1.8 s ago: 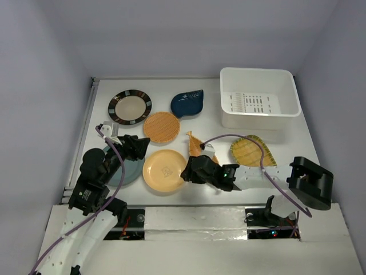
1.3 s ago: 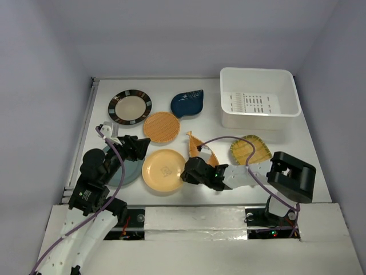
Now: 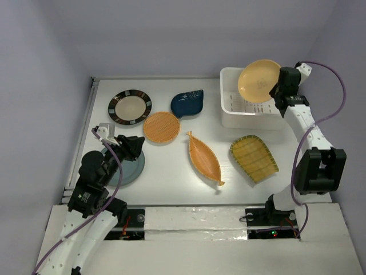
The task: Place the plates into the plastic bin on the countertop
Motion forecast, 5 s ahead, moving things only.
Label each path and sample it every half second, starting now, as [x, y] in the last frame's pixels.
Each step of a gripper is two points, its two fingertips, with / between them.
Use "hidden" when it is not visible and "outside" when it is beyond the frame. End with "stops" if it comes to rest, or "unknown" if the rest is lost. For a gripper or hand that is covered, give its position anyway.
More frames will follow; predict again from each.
yellow round plate: [260, 81] [252, 94] [247, 104] stops
round orange woven plate: [161, 127] [161, 127] [161, 127] [161, 127] [161, 127] [161, 127] [161, 127] [160, 129] [163, 131] [200, 112] [248, 88]
robot's left gripper: [137, 136]/[144, 137] [136, 137]/[144, 137] [136, 137]/[145, 138] [137, 137]/[145, 138] [137, 137]/[145, 138] [138, 139]/[147, 140] stops
robot's right gripper: [278, 91]/[278, 91] [268, 100]/[270, 101] [277, 95]/[278, 95] [206, 140]/[206, 140] [162, 138]/[171, 140] [164, 142]/[170, 147] [164, 139]/[166, 143] [166, 140]/[167, 140] [167, 145]/[167, 145] [192, 127]/[192, 127] [270, 96]/[270, 96]

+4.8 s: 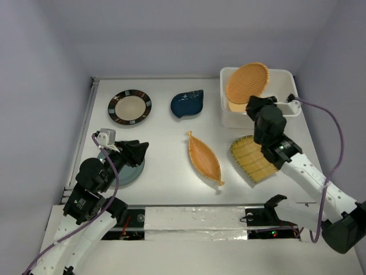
round orange woven plate: [247, 84] [250, 95] [254, 105] [252, 104] stops
teal round plate: [121, 164] [121, 164] [121, 164] [121, 164] [121, 164] [120, 163] [118, 162] [145, 129] [237, 79] [247, 88] [246, 99]
robot's left gripper: [139, 140]/[148, 142] [139, 140]/[148, 142] [139, 140]/[148, 142] [139, 140]/[141, 140] [135, 139]/[136, 139] [134, 139]/[137, 140] [134, 139]/[136, 140] [129, 140]/[134, 140] [126, 140]/[133, 141] stops
robot's right gripper: [251, 96]/[251, 96] [261, 97]/[261, 98] [262, 98]/[269, 105] [202, 109]/[202, 109] [143, 163]/[148, 161] [134, 164]/[138, 164] [136, 161]/[136, 161] [157, 128]/[157, 128] [250, 89]/[250, 89] [265, 99]/[265, 99] [261, 104]/[261, 104]

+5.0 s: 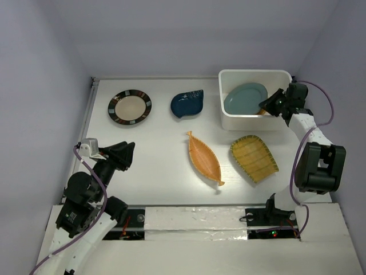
teal round plate: [246, 100] [251, 102] [255, 103] stops
cream plate with dark striped rim: [130, 107] [130, 107] [130, 107] [130, 107] [130, 107] [131, 107] [140, 115] [157, 118] [171, 128] [178, 129] [211, 113]
robot's left gripper: [126, 141]/[133, 142] [134, 139]/[142, 139] [150, 133]/[152, 132] [126, 132]/[134, 120] [128, 127]/[130, 118] [127, 121]/[128, 119] [129, 127]/[129, 126] [148, 137]/[148, 137] [154, 141]/[154, 140] [154, 141]/[155, 140] [156, 141]/[159, 140]
robot's right gripper: [261, 104]/[262, 104] [267, 98]/[276, 106] [251, 101]/[251, 101] [206, 132]/[206, 132] [200, 135]/[200, 135] [195, 138]/[200, 136] [186, 135]/[195, 134] [183, 125]/[193, 124] [187, 122]/[199, 122] [190, 119]/[190, 119] [240, 98]/[240, 98]

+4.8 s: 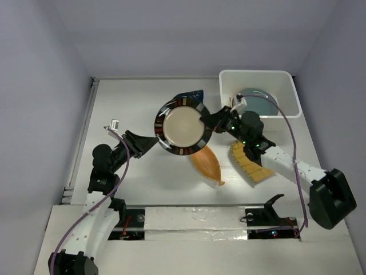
cream plate with dark striped rim: [184, 127] [253, 92] [256, 101] stops
orange boat-shaped woven dish: [205, 158] [205, 158] [205, 158] [205, 158] [205, 158] [205, 158] [203, 152] [204, 155] [219, 115] [251, 94] [252, 95]
robot's left gripper: [155, 139]/[157, 138] [163, 148]/[167, 146] [170, 156]/[176, 155] [173, 158]/[183, 157] [182, 157]/[191, 157] [188, 153]/[194, 153] [189, 146]/[191, 145] [192, 145]/[193, 145] [189, 140]/[192, 140] [213, 158]/[220, 159] [230, 163]/[241, 165]
robot's right gripper: [202, 116]/[202, 116] [269, 92]/[269, 92] [271, 100]/[271, 100] [269, 96]/[277, 105] [278, 87]/[288, 99] [253, 103]/[253, 103] [214, 134]/[225, 135] [208, 146]/[211, 145] [223, 117]/[223, 117] [271, 86]/[271, 86] [262, 99]/[262, 99]

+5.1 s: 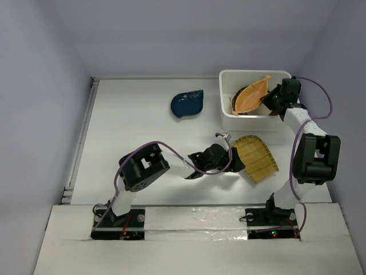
orange boat-shaped woven dish: [251, 96] [256, 101] [259, 104] stops
green-edged bamboo tray: [254, 158] [255, 160] [249, 162] [222, 155] [215, 147] [222, 127] [249, 94] [254, 94] [251, 99] stops
dark blue leaf-shaped dish: [188, 104] [188, 104] [188, 104] [188, 104] [188, 104] [188, 104] [188, 104] [188, 104] [188, 104] [187, 106] [185, 118]
robot's left gripper: [233, 164]/[245, 166] [237, 162]/[245, 162] [232, 164]/[233, 164] [198, 155]/[199, 155] [196, 151]/[197, 150] [178, 136]/[184, 135] [160, 133]/[169, 130] [161, 124]/[172, 118] [166, 115]/[176, 110] [174, 110]/[179, 107] [172, 119]/[173, 118]
robot's right gripper: [262, 99]/[262, 99] [263, 96]/[268, 100] [258, 108]/[266, 113] [240, 137]/[250, 140] [225, 148]/[227, 148] [236, 122]/[236, 122] [263, 97]/[263, 97] [269, 98]/[269, 98] [272, 91]/[275, 99] [274, 95]/[278, 103] [263, 108]/[263, 108]

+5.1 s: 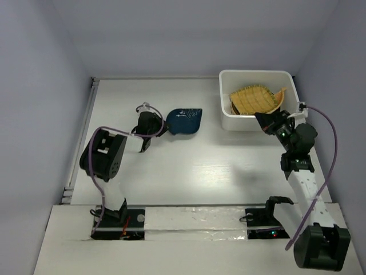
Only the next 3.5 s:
dark blue leaf-shaped dish: [184, 121] [179, 128] [175, 134] [178, 139] [187, 137] [230, 105] [260, 86] [259, 95]
robot's left gripper: [169, 124]/[171, 123] [161, 129]/[162, 128] [155, 141]/[156, 140] [158, 143]/[159, 142] [154, 141]/[162, 139] [143, 134]/[156, 133] [135, 137]/[151, 136] [130, 137]/[148, 137]
robot's right gripper: [254, 113]/[254, 113] [213, 141]/[220, 141] [190, 151]/[197, 150] [184, 144]/[193, 144] [191, 134]/[193, 135] [239, 101]/[240, 102] [265, 89]/[267, 91] [264, 95]/[266, 98]

